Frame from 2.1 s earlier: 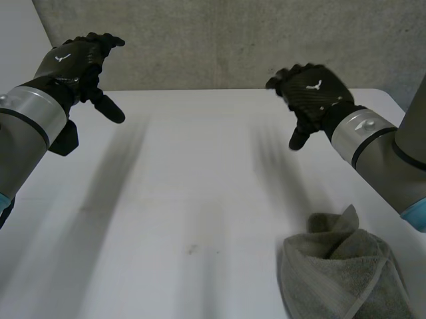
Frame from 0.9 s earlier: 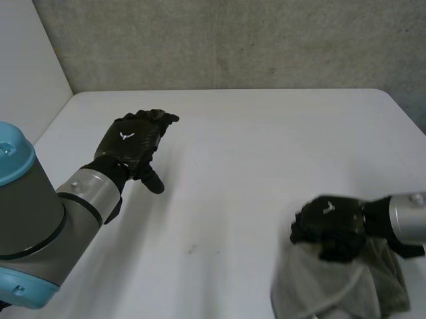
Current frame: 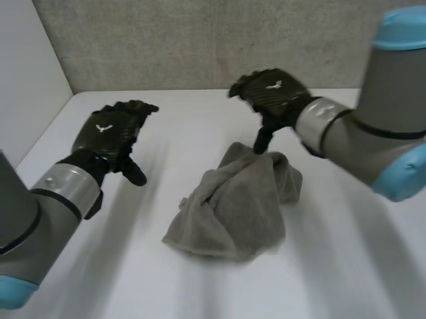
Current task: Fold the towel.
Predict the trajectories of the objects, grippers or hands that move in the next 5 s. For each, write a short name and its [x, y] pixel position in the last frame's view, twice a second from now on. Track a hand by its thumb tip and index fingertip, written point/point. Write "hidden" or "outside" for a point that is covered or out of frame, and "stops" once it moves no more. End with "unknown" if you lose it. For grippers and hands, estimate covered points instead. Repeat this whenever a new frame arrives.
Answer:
gray towel: [234, 205] [233, 206] [236, 80] [236, 193] [225, 205] [225, 205] [229, 203] [222, 171] [206, 118] [186, 76] [186, 169]
left hand: [141, 181]/[157, 109] [200, 215]/[214, 184] [141, 58]/[146, 40] [125, 209]/[132, 193] [132, 201]/[148, 144] [206, 205]/[230, 166] [187, 200]/[204, 177] [157, 154]/[173, 130] [135, 79]/[150, 56] [118, 66]/[128, 43] [150, 216]/[160, 198]
right hand: [259, 150]/[231, 94] [297, 205]/[288, 163] [329, 47]/[322, 30] [282, 227]/[265, 209] [298, 203]/[275, 162] [319, 192]/[301, 149] [312, 191]/[282, 147] [308, 136]/[281, 101] [312, 55]/[297, 33] [300, 72]/[286, 43] [290, 201]/[273, 178]

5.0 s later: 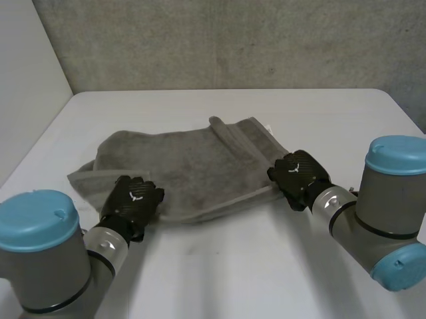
gray towel: [186, 169] [190, 175] [193, 180] [194, 182] [194, 184] [196, 185] [201, 179] [208, 169] [214, 162] stops
left hand: [150, 216]/[160, 198] [117, 183]/[142, 152] [132, 194]/[156, 167] [135, 200]/[156, 178] [128, 197]/[143, 183] [104, 201]/[119, 187] [91, 199]/[105, 183] [92, 188]/[102, 173] [92, 179]/[99, 164] [87, 177]/[94, 162] [82, 176]/[89, 160]
right hand: [290, 201]/[273, 178] [300, 199]/[282, 175] [297, 209]/[279, 187] [295, 214]/[277, 193] [294, 215]/[276, 194] [303, 208]/[283, 187] [302, 206]/[281, 185] [291, 210]/[271, 190] [286, 214]/[267, 193] [302, 216]/[290, 190] [318, 218]/[312, 188]

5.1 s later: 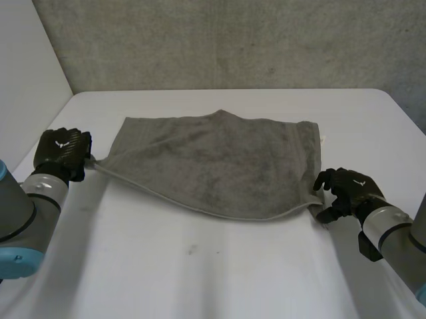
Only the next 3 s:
gray towel: [216, 163] [214, 159] [225, 196] [221, 175] [220, 180] [255, 185] [283, 189]
left hand: [81, 175]/[88, 159] [77, 181]/[84, 165] [63, 223]/[79, 199] [110, 148]/[116, 135] [107, 154]/[122, 106] [111, 174]/[125, 120] [114, 190]/[128, 131]
right hand: [321, 218]/[316, 187] [339, 179]/[332, 164] [389, 223]/[365, 198] [329, 146]/[319, 128] [337, 147]/[324, 102] [385, 158]/[373, 124] [423, 167]/[412, 141]

